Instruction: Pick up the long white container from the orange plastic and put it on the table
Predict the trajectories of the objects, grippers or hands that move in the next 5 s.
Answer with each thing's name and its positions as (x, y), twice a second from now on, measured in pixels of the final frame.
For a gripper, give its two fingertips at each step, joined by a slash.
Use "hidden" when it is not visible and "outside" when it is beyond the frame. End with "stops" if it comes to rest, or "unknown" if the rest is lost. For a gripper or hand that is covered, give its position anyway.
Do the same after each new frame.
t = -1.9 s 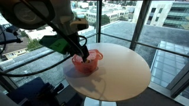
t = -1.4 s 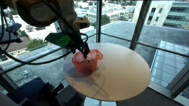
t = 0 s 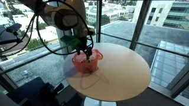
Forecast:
long white container: (86, 64) (86, 64) (86, 64) (86, 64) (86, 64) (85, 64) (85, 64) (85, 64) (85, 61) (88, 57) (93, 52)
gripper: (88, 60)/(79, 55) (89, 60)/(81, 56) (88, 60)/(80, 56) (88, 59)/(80, 57) (88, 59)/(80, 57) (89, 60)/(81, 57) (89, 61)/(83, 59) (88, 61)/(85, 60) (87, 59)/(85, 58) (90, 53)/(87, 52) (96, 47)/(93, 46)

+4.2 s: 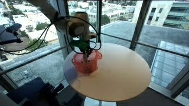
long white container: (85, 59) (90, 55) (95, 52) (100, 58) (101, 66) (100, 72) (100, 76) (101, 77) stops
gripper: (88, 57)/(85, 56) (92, 50)/(89, 49) (99, 47)/(95, 46) (104, 54)/(101, 53) (105, 64)/(102, 61) (103, 70)/(100, 67) (104, 73)/(101, 71) (105, 75)/(102, 72) (106, 76)/(100, 70) (102, 74)/(95, 66) (95, 70)/(87, 63)

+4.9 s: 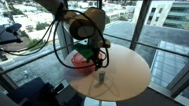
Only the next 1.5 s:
gripper: (96, 71)/(88, 63) (90, 65)/(82, 58) (87, 57)/(80, 51) (87, 57)/(80, 51)

